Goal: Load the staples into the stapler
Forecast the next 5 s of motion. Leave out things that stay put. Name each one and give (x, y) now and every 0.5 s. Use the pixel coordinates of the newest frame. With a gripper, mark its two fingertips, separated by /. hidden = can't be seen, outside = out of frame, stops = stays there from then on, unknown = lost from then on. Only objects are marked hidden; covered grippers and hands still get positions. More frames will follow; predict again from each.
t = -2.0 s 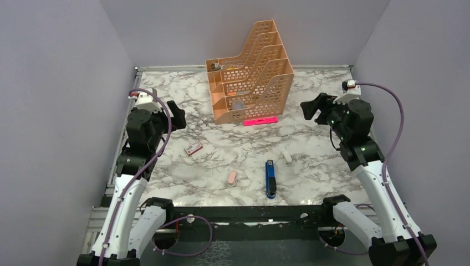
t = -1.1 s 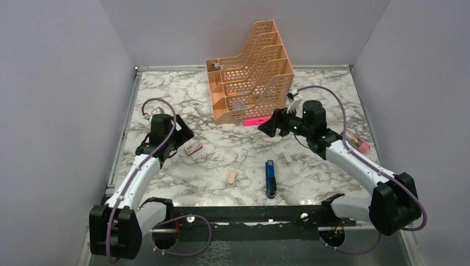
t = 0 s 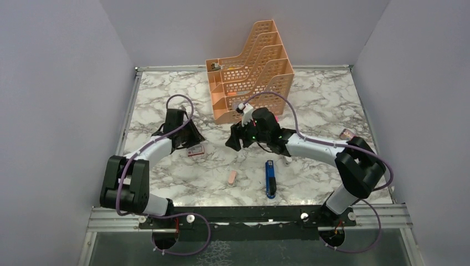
red and white staple box sleeve: (196, 150) (195, 151) (195, 152) (197, 154) (204, 156) (220, 156) stops
robot's left gripper: (199, 141)/(204, 138) (166, 134)/(176, 125) (155, 135)/(166, 125) (154, 136)/(165, 125) (163, 141)/(174, 131) (192, 152)/(202, 145) (208, 150)/(213, 147) (213, 151)/(216, 149) (215, 151)/(217, 150) stops
robot's right gripper: (226, 144)/(234, 137) (202, 153)/(208, 139) (194, 157)/(196, 142) (195, 160)/(195, 151) (207, 162)/(207, 155) (221, 161)/(221, 149) (221, 160)/(221, 151) (220, 159)/(220, 151) (219, 159)/(219, 152) (219, 161)/(220, 148) (232, 155)/(233, 141)

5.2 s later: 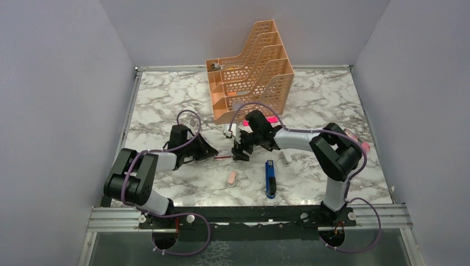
robot's left gripper: (217, 151)/(218, 151) (217, 151)/(218, 151) (216, 149)/(216, 149) (214, 147)/(214, 147) (213, 149)/(214, 148) (215, 150)/(215, 150) (204, 144)/(204, 144) (211, 151)/(215, 149) (215, 150)/(215, 150) (217, 150)/(217, 150) (210, 145)/(210, 145)

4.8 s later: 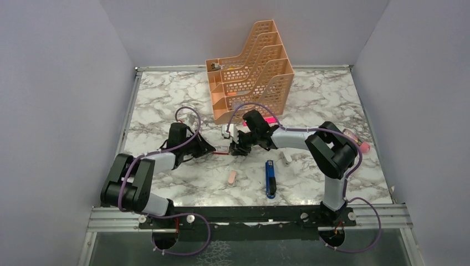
red and white staple box sleeve: (220, 150) (208, 148) (204, 147) (203, 148) (203, 148) (203, 148) hidden hidden hidden (203, 148) (203, 148)
blue and black stapler: (270, 179) (270, 179) (270, 179) (270, 179) (270, 179) (270, 179) (270, 179) (267, 175) (261, 166) stops
robot's left gripper: (215, 148)/(215, 148) (200, 144)/(200, 144) (191, 144)/(196, 141) (186, 140)/(200, 134) (189, 139)/(205, 134) (194, 142)/(209, 138) (198, 143)/(212, 139) (221, 154)/(234, 152) (238, 169)/(249, 166) (253, 171)/(258, 170) (258, 172)/(258, 172)
robot's right gripper: (232, 153)/(232, 148) (234, 151)/(234, 146) (236, 145)/(241, 132) (250, 126)/(263, 120) (275, 159)/(290, 159) (271, 186)/(285, 186) (270, 190)/(276, 190) (264, 180)/(270, 180) (263, 174)/(268, 176) stops

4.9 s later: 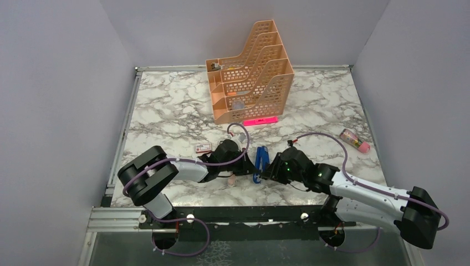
blue and black stapler: (261, 165) (264, 160) (265, 157) (263, 154) (261, 152) stops
robot's left gripper: (258, 171)/(258, 171) (260, 170)/(260, 170) (262, 171)/(262, 171) (261, 171)/(261, 171) (259, 170)/(261, 170) (256, 168)/(260, 167) (254, 165)/(256, 165) (249, 163)/(254, 162) (237, 146)/(250, 149) (219, 143)/(237, 146) (224, 149)/(242, 153)
robot's right gripper: (263, 173)/(267, 175) (274, 159)/(279, 161) (275, 135)/(281, 135) (267, 122)/(272, 122) (260, 121)/(267, 121) (257, 124)/(265, 123) (255, 125)/(264, 123) (256, 113)/(270, 111) (281, 130)/(300, 132) (285, 157)/(296, 159) (285, 161)/(292, 161)

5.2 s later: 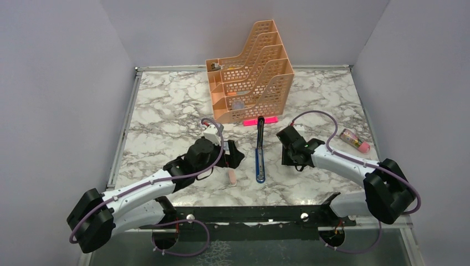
white mini stapler: hidden hidden hidden hidden (271, 152) (270, 153) (272, 153) (275, 154) (272, 157) (274, 156) (280, 158)
robot's left gripper: (226, 151)/(244, 154) (230, 153)/(247, 156) (239, 155)/(253, 157) (254, 157)/(263, 157) (262, 157)/(270, 158) (267, 158)/(267, 158) (267, 156)/(267, 156) (266, 161)/(266, 161) (268, 159)/(268, 159) (262, 159)/(269, 161) (238, 150)/(251, 151)
robot's right gripper: (285, 161)/(291, 161) (284, 160)/(290, 160) (281, 157)/(285, 158) (276, 153)/(280, 154) (271, 155)/(274, 157) (271, 156)/(274, 157) (277, 152)/(281, 153) (281, 142)/(289, 145) (271, 150)/(282, 154) (272, 151)/(277, 152) (278, 157)/(283, 157)

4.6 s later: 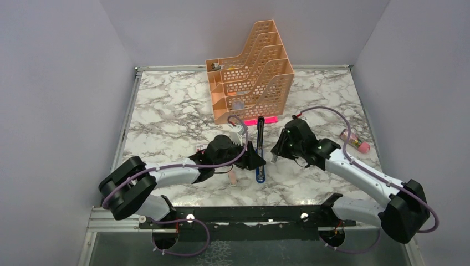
white mini stapler: (275, 155) (282, 158) (286, 159) stops
robot's left gripper: (257, 158)/(265, 161) (234, 150)/(248, 151) (226, 151)/(240, 153) (223, 149)/(237, 151) (217, 151)/(232, 151) (202, 145)/(218, 143) (199, 146)/(215, 144) (194, 154)/(211, 149) (194, 164)/(208, 159) (202, 171)/(215, 167) (220, 178)/(225, 177)
robot's right gripper: (273, 150)/(279, 152) (279, 158)/(285, 158) (283, 160)/(290, 160) (281, 156)/(292, 157) (282, 152)/(294, 153) (275, 155)/(285, 154) (257, 174)/(267, 171) (242, 181)/(252, 177) (228, 184)/(239, 180) (229, 182)/(233, 180) (233, 179)/(237, 178)

